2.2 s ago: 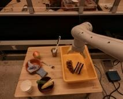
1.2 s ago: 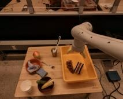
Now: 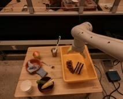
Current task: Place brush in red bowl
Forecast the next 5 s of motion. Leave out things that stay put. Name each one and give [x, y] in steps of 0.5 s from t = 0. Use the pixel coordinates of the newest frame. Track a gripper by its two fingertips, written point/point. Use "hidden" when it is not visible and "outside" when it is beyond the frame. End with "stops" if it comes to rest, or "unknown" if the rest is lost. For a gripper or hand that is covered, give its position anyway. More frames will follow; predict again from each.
robot's right gripper: [82, 57]/[68, 54] [82, 57]/[68, 54] [82, 57]/[68, 54] [78, 51]/[64, 49] [74, 47]/[61, 45] [72, 45]/[60, 43] [68, 42]/[55, 40] [66, 41]/[54, 40] [64, 41]/[53, 41] [63, 41]/[53, 42] [62, 41]/[53, 41]

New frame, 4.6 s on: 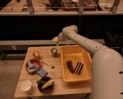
white dish brush: [57, 45] [57, 45] [57, 45] [57, 45] [57, 43] [56, 41] [55, 40] [50, 42] [42, 50] [37, 58] [36, 60]
robot's right gripper: [63, 41]/[53, 42] [61, 41]/[54, 41] [60, 40]/[55, 41] [60, 40]/[57, 41] [60, 40]/[57, 40] [60, 36]/[57, 36] [59, 34]/[57, 34] [56, 35]/[54, 35] [47, 42]/[44, 41] [41, 50]/[38, 49] [40, 53]/[37, 53]

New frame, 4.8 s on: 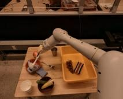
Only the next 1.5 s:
robot's right gripper: [40, 53]/[38, 52] [41, 51]/[39, 51] [41, 50]/[39, 50] [43, 52]/[36, 51]

